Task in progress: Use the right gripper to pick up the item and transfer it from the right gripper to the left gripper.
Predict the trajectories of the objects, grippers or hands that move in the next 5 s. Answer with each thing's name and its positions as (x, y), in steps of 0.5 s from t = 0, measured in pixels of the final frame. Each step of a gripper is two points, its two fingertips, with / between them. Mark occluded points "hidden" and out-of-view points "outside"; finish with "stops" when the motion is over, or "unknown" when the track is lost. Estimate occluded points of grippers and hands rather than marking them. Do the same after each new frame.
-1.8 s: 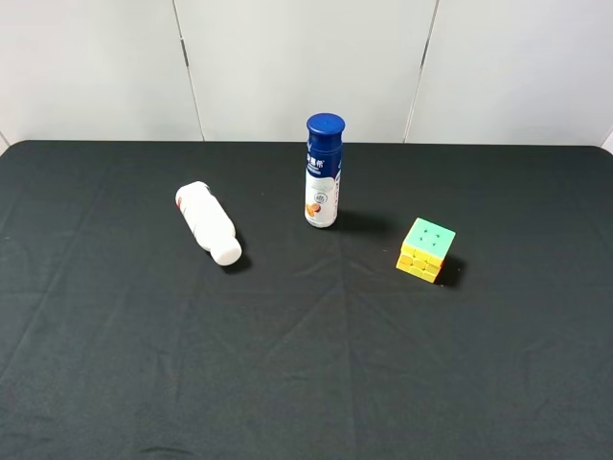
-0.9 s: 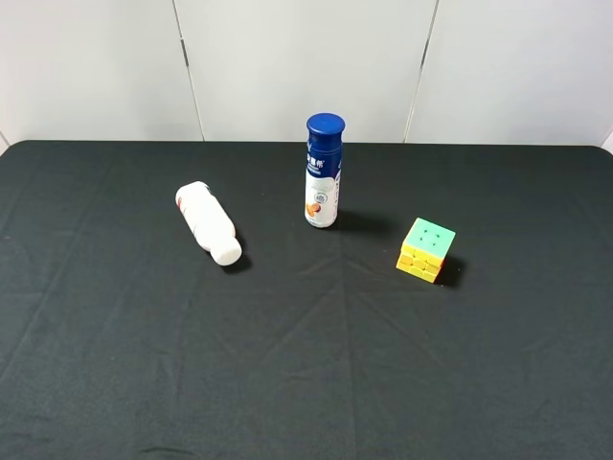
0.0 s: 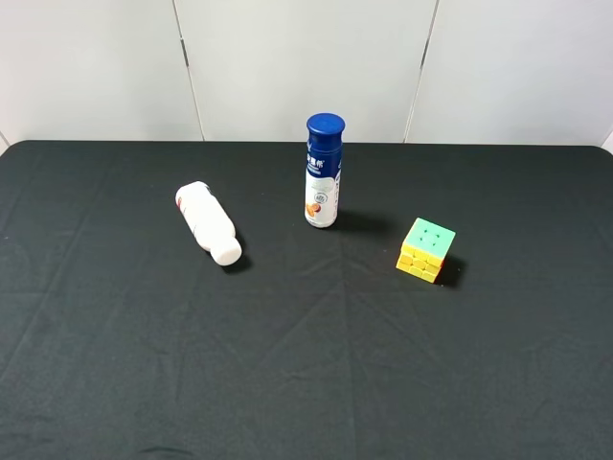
right gripper: outside outside (578, 172)/(575, 163) (490, 200)/(493, 189) (433, 235)/(441, 216) (426, 248)/(437, 221) (426, 254)/(438, 221) (422, 261)/(437, 224) (417, 268)/(435, 228) (412, 275)/(433, 233) (415, 267)/(433, 235)

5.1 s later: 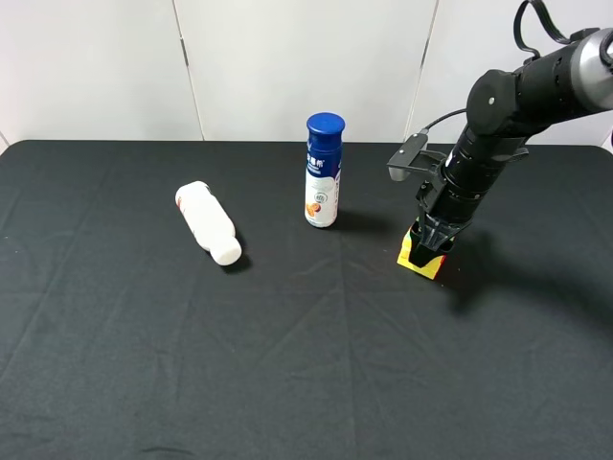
Rubik's cube: (426, 248) (428, 239) (422, 218) (405, 205) (387, 194) (370, 184) (355, 173) (323, 179) (298, 183) (283, 178) (271, 173)
right gripper: (416, 264)/(433, 236) (416, 252)/(434, 227) (407, 230)/(426, 211) (385, 213)/(409, 201) (366, 199)/(391, 195) (351, 189)/(375, 189) (339, 179)/(361, 180) (312, 189)/(332, 185) (286, 194)/(306, 188) (268, 187)/(289, 183) (254, 181)/(275, 178)

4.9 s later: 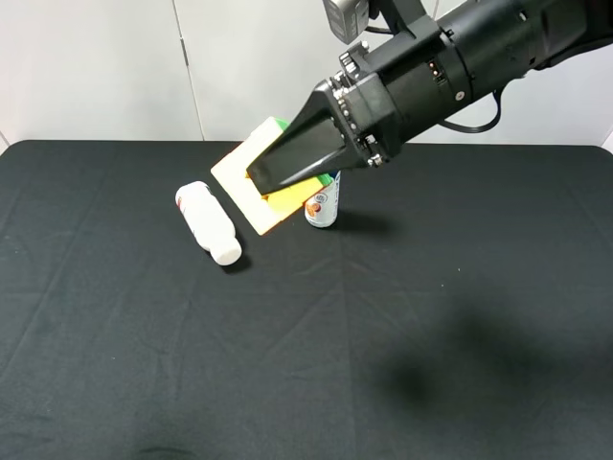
Rubik's cube: (271, 174) (270, 169) (272, 164) (273, 160) (275, 163) (276, 163) (277, 158) (277, 154) (281, 156) stops
right gripper: (255, 182)/(276, 179) (251, 176)/(273, 175) (250, 169)/(273, 172) (249, 163)/(273, 169) (251, 166)/(275, 171) (251, 163)/(275, 169) (250, 157)/(275, 165) (250, 153)/(275, 161) (247, 153)/(292, 172) (244, 141)/(306, 154) (277, 116)/(333, 120)
left gripper: outside (19, 225)/(0, 134) (115, 223)/(65, 133) (176, 250)/(123, 148) (248, 241)/(185, 148) (293, 225)/(229, 133) (301, 212)/(239, 124) (292, 197)/(249, 127) stops

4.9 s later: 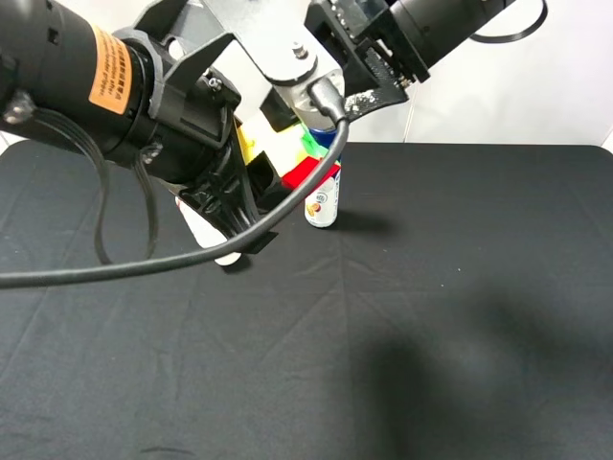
Rubik's cube: (283, 156) (283, 156) (283, 156) (283, 156) (283, 156) (286, 160) (302, 182) (319, 208) (297, 197) (275, 185) (214, 167)
right gripper: (267, 120)/(326, 123) (328, 101)/(376, 108) (447, 130)/(476, 137) (565, 160)/(577, 165) outside outside outside outside outside outside outside
left gripper: (294, 194)/(253, 128) (294, 194)/(253, 128) (294, 194)/(253, 128) (294, 194)/(253, 128) (294, 194)/(253, 128) (296, 202)/(255, 134) (309, 230)/(265, 155) (326, 260)/(279, 179) (305, 244)/(262, 172) (283, 227)/(245, 165) (224, 202)/(188, 151)

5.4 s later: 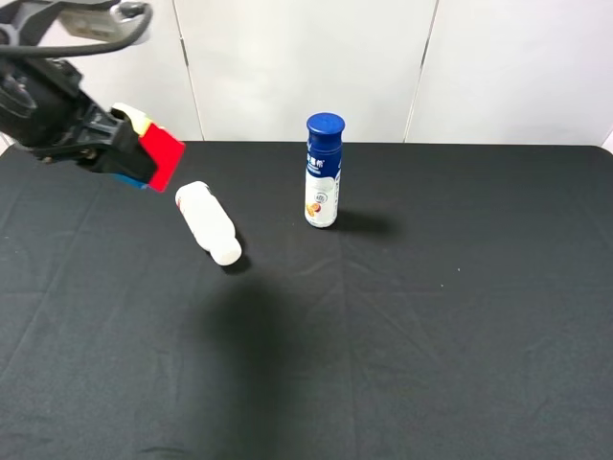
Rubik's cube: (142, 149) (74, 175) (97, 216) (109, 222) (114, 236) (114, 245) stops
left gripper: (152, 176)/(118, 134) (89, 195)/(50, 162) (113, 230)/(70, 217) (126, 236)/(86, 225) (134, 244)/(92, 234) (138, 245)/(91, 236) (140, 241)/(91, 234) (141, 242)/(87, 235) (143, 245)/(76, 238) (134, 235)/(65, 227) outside

